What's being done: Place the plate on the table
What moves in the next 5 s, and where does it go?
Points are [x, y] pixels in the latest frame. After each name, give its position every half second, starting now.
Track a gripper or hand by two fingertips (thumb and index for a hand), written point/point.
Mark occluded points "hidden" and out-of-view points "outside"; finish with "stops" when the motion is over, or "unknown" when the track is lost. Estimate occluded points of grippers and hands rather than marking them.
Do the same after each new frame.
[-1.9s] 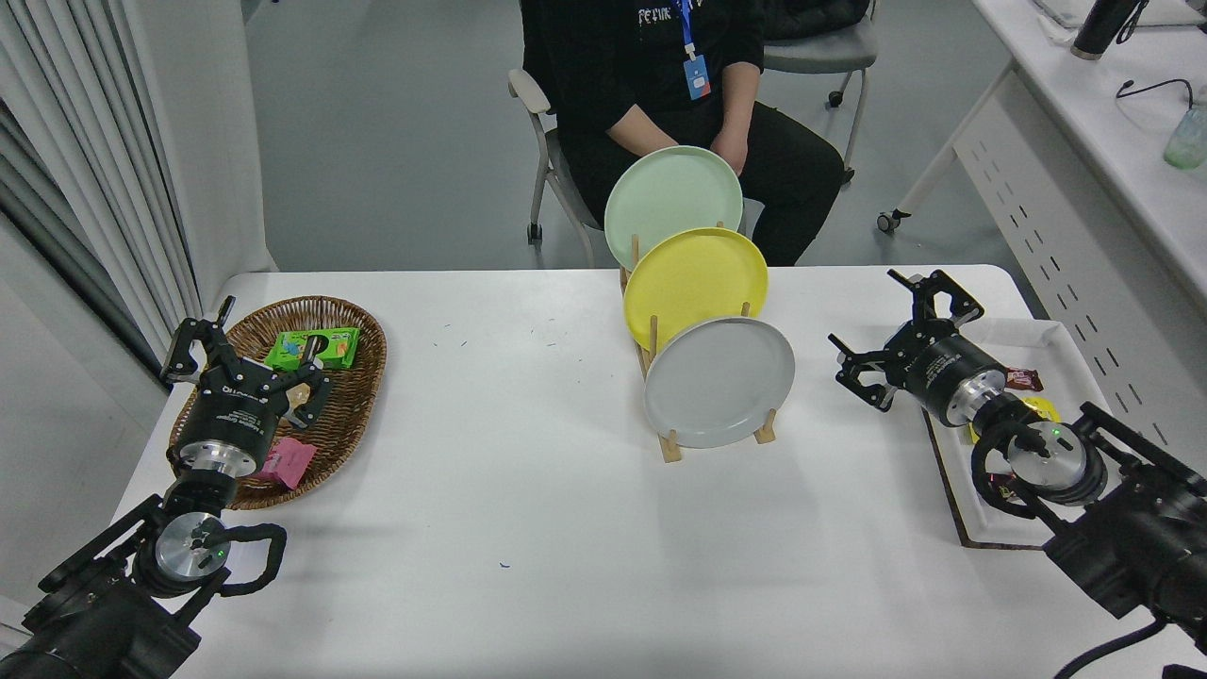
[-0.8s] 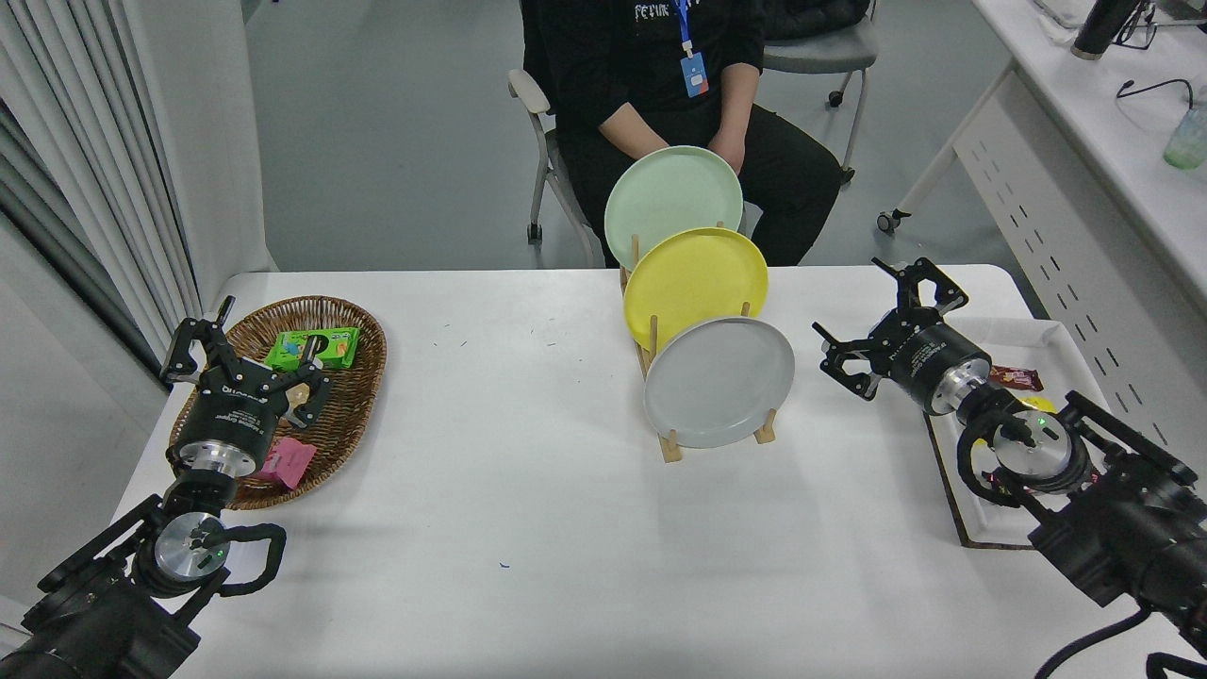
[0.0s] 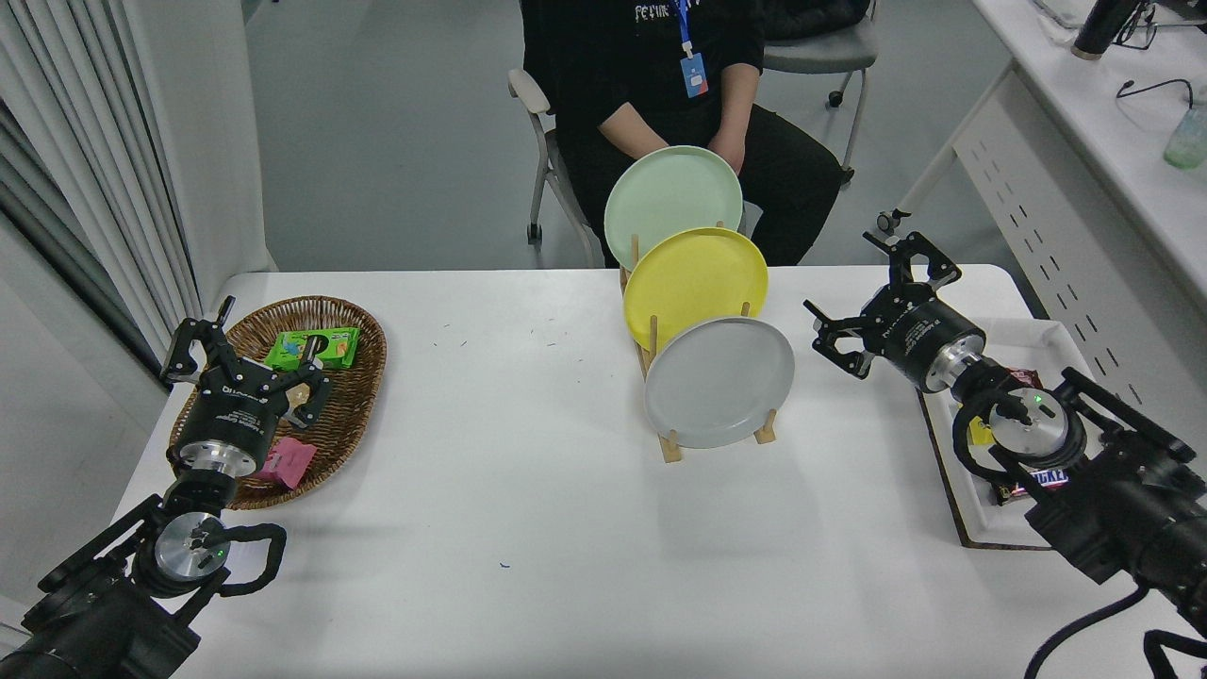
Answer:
robot's right gripper: [872, 238]/[816, 298] [836, 235]/[800, 307] [824, 265]/[798, 339] [821, 295]/[797, 370] [794, 289]/[765, 360] [772, 297]/[742, 366] [756, 292]/[728, 354] [738, 293]/[717, 343] [730, 297]/[713, 336] [717, 300]/[704, 334] [726, 297]/[714, 327]

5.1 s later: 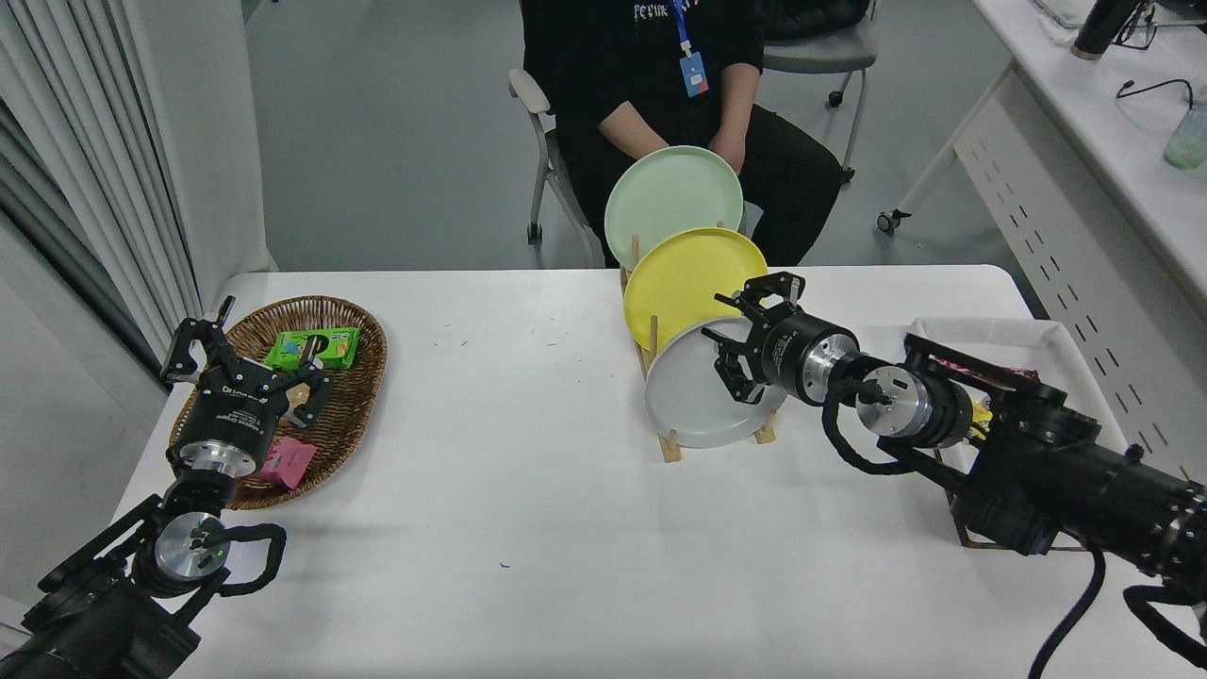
grey plate: [719, 381] [719, 381] [719, 381] [719, 381] [719, 381] [713, 380] [700, 371] [702, 361] [697, 321] [674, 263] [645, 226]
left hand: [686, 160]/[686, 177] [686, 160]/[686, 177] [686, 160]/[686, 177] [686, 160]/[686, 177] [686, 160]/[686, 177] [684, 162]/[682, 179] [671, 171]/[666, 188] stops
robot's right gripper: [728, 296]/[716, 325] [737, 296]/[727, 321] [739, 301]/[732, 320] [740, 302]/[734, 318] [740, 303]/[736, 315] [738, 304]/[736, 310] [736, 305]/[736, 305] [746, 295]/[746, 295] [749, 252]/[749, 252] [732, 180]/[732, 180] [706, 143]/[706, 143]

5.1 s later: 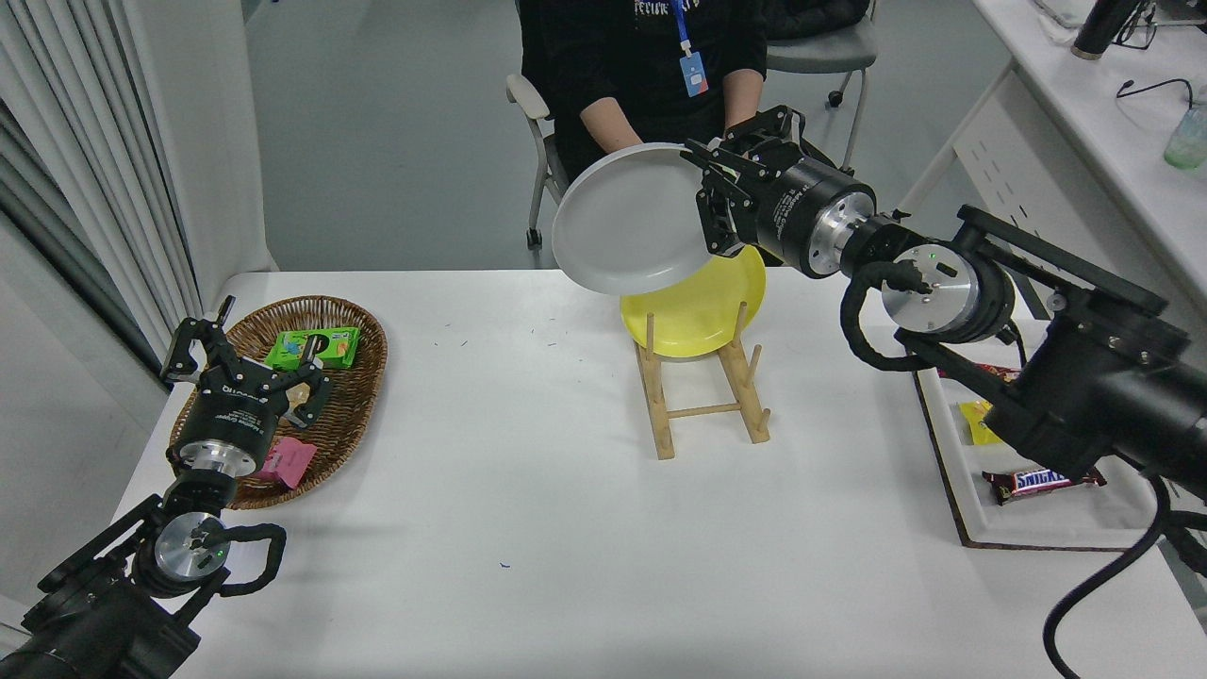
grey plate: [639, 219] [608, 247] [580, 304] [570, 388] [554, 441] [541, 487] [543, 522] [576, 519] [601, 555] [599, 580] [596, 587]
left hand: [668, 174]/[662, 191] [668, 174]/[662, 191] [668, 174]/[662, 191] [668, 174]/[662, 191] [668, 174]/[662, 191] [668, 174]/[662, 191] [618, 194]/[605, 220] [522, 183]/[509, 195] [540, 205]/[533, 221] [524, 207]/[515, 221] [530, 209]/[521, 223]
right hand: [711, 172]/[717, 189] [711, 172]/[717, 189] [711, 172]/[717, 189] [711, 172]/[717, 189] [711, 172]/[717, 189] [711, 172]/[717, 189] [727, 166]/[735, 183] [772, 128]/[781, 139] [757, 125]/[766, 136] [743, 117]/[751, 130] [743, 117]/[751, 130]
robot's right gripper: [701, 143]/[701, 143] [658, 171]/[658, 171] [628, 225]/[628, 225] [630, 311]/[629, 312] [607, 355]/[607, 355] [604, 409]/[604, 409] [617, 458]/[617, 458] [654, 473]/[654, 473] [678, 521]/[678, 521] [675, 548]/[675, 548] [671, 554]/[671, 554]

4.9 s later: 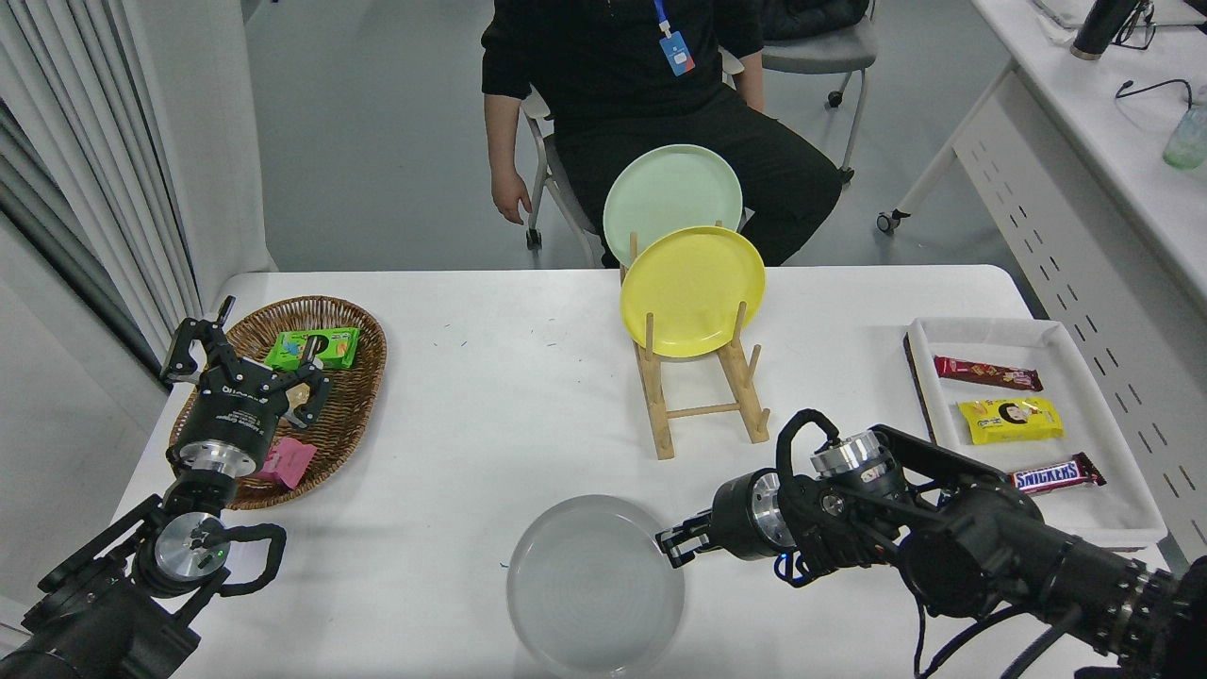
robot's right gripper: [671, 553]/[671, 553] [682, 548]/[665, 558] [711, 522]/[655, 558] [691, 477]/[634, 511] [663, 388]/[609, 438] [624, 287]/[591, 364] [715, 213]/[680, 291] [864, 179]/[815, 248] [935, 213]/[880, 274] [933, 246]/[879, 304] [928, 256]/[876, 313]

